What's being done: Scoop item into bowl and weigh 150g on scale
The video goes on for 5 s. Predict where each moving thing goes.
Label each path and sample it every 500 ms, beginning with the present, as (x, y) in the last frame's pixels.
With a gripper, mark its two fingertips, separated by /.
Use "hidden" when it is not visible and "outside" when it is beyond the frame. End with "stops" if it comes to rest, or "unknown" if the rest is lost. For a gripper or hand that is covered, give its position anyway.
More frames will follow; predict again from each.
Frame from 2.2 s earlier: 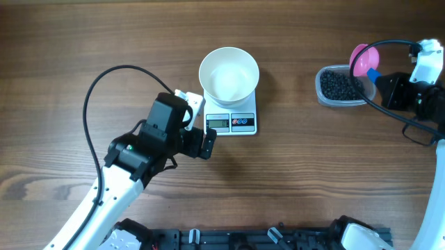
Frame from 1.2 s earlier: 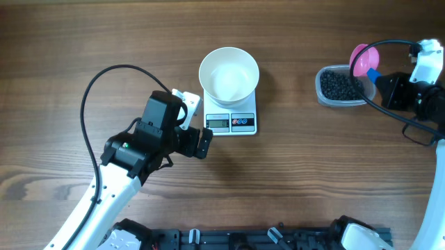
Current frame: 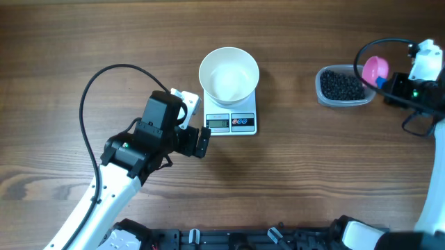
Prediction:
pink scoop with blue handle: (377, 74) (369, 82) (361, 87) (355, 87) (350, 86) (349, 87) stops
robot's right gripper: (384, 86)/(387, 87) (379, 89)/(381, 89) (373, 92)/(375, 92) (362, 92)/(364, 93) (354, 96)/(356, 96) (350, 98)/(352, 99) (349, 98)/(351, 99) (348, 98)/(349, 99) (353, 99)/(355, 99) (352, 97)/(353, 97) (360, 98)/(362, 99)

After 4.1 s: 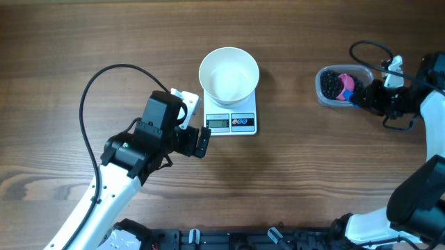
pink scoop with blue handle: (346, 89) (346, 89) (346, 88) (346, 88) (345, 87) (349, 86) (359, 82) (371, 76) (349, 67) (328, 58) (296, 57)
robot's right gripper: (351, 98)/(353, 99) (354, 97)/(355, 98) (360, 97)/(361, 98) (356, 97)/(357, 98) (356, 95)/(357, 96) (361, 95)/(362, 96) (370, 93)/(371, 94) (388, 91)/(388, 92) (390, 83)/(389, 84) (359, 73)/(358, 74) (315, 73)/(315, 74)

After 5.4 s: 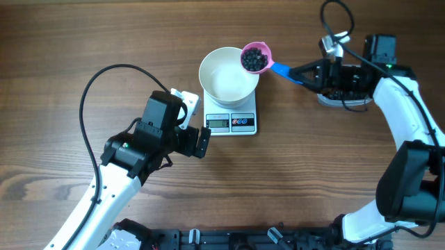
pink scoop with blue handle: (264, 61) (255, 63) (247, 65) (244, 62) (242, 63) (241, 65) (241, 66) (241, 59) (237, 55) (236, 54) (257, 53)
robot's right gripper: (289, 73)/(289, 74) (263, 77)/(264, 77) (263, 76)/(264, 77) (261, 75)/(263, 74) (260, 75)/(262, 74) (258, 77)/(260, 76) (255, 79)/(257, 78) (256, 75)/(258, 74) (253, 73)/(255, 72) (252, 74)/(254, 72) (268, 64)/(271, 63)

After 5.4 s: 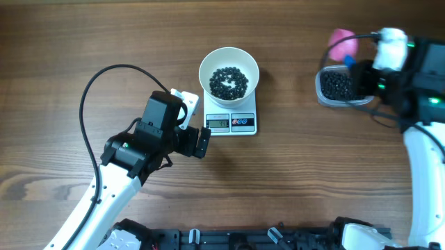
pink scoop with blue handle: (344, 49) (370, 67) (360, 82) (355, 85) (347, 84) (342, 86) (340, 87) (339, 87) (340, 87) (343, 85) (354, 85)
robot's right gripper: (356, 69)/(358, 69) (374, 82)/(377, 83) (365, 95)/(367, 95) (361, 94)/(364, 94) (350, 96)/(352, 96) (344, 97)/(346, 96) (340, 96)/(342, 96) (349, 96)/(351, 97) (349, 97)/(351, 98) (358, 97)/(359, 98) (370, 96)/(371, 97)

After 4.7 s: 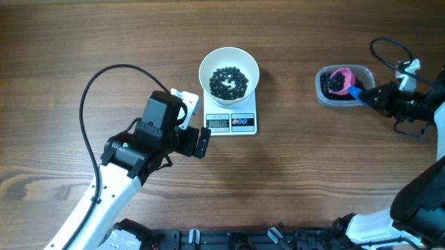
pink scoop with blue handle: (345, 84) (358, 84) (360, 78) (338, 63) (302, 60) (260, 65) (242, 66) (240, 64) (239, 63) (238, 63) (233, 66)
robot's right gripper: (361, 95)/(362, 96) (374, 95)/(375, 97) (382, 92)/(382, 93) (368, 82)/(367, 83) (325, 76)/(324, 77) (279, 79)/(279, 79) (260, 74)/(260, 74) (259, 77)/(261, 76) (258, 76)/(260, 75) (256, 78)/(258, 77) (252, 81)/(253, 79)

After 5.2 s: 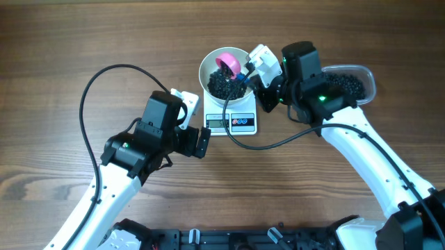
pink scoop with blue handle: (231, 67) (232, 66) (226, 65) (281, 44) (341, 52) (364, 77) (357, 87) (349, 87) (342, 87) (339, 86) (339, 86)
robot's right gripper: (250, 82)/(252, 80) (249, 82)/(251, 81) (243, 82)/(245, 80) (272, 60)/(275, 59) (364, 74)/(366, 74) (364, 95)/(367, 95) (360, 98)/(362, 98) (354, 99)/(356, 100) (345, 100)/(347, 100) stops

